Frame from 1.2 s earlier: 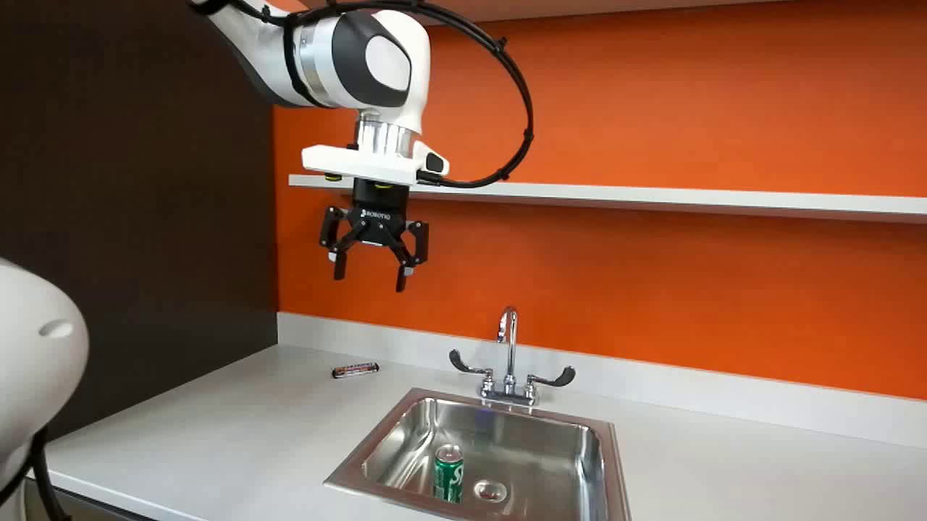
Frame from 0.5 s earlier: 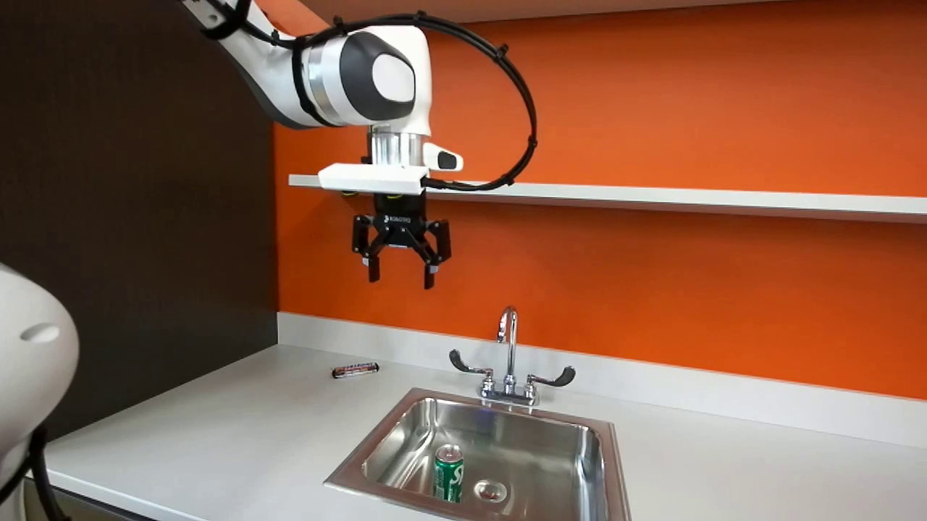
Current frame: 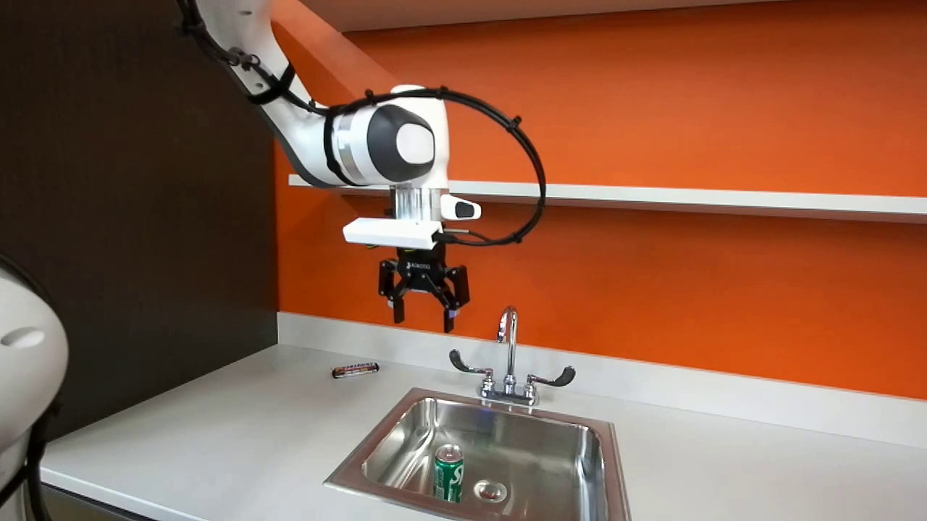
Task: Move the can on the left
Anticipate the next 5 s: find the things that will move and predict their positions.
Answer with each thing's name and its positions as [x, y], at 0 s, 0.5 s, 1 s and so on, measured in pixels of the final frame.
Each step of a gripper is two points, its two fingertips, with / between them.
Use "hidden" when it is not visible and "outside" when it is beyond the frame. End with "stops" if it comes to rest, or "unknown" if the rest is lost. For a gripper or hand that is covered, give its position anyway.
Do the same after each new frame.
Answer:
green soda can: [449, 473] [449, 473] [449, 473] [449, 473] [449, 473] [449, 473] [449, 473] [449, 473] [449, 473] [449, 464] [449, 454]
gripper: [449, 331]/[402, 324] [460, 375]/[415, 365] [472, 406]/[428, 395] [475, 432]/[432, 422] [474, 448]/[431, 439] [473, 456]/[431, 448] [470, 466]/[428, 459] [470, 469]/[429, 463] [467, 471]/[431, 466] [463, 472]/[435, 468] [465, 455]/[437, 452]

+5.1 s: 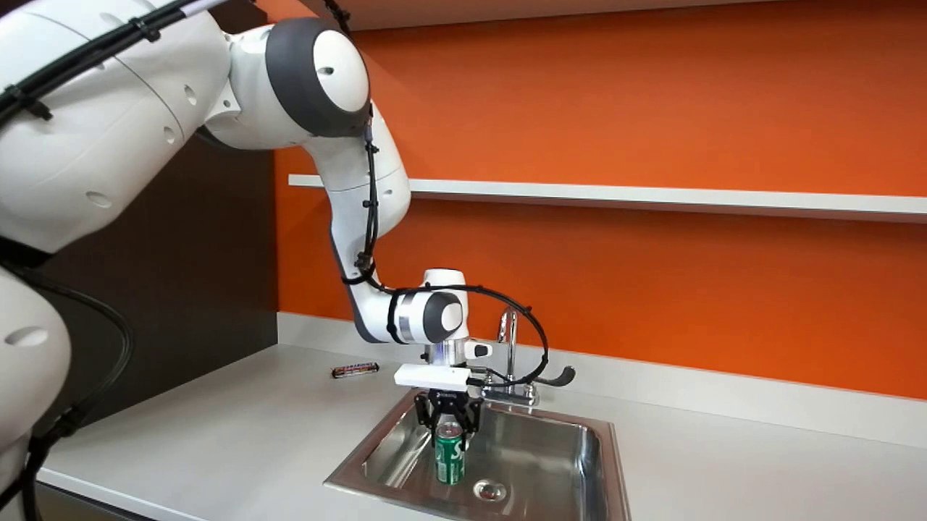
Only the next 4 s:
green soda can: [449, 453] [429, 431] [409, 408] [374, 397] [339, 407] [328, 416] stops
gripper: [465, 450]/[437, 447] [456, 425]/[428, 422] [432, 404]/[403, 402] [392, 391]/[362, 391] [355, 400]/[324, 401] [345, 409]/[313, 412] [351, 403]/[307, 409] [353, 374]/[305, 379] [350, 350]/[302, 349]

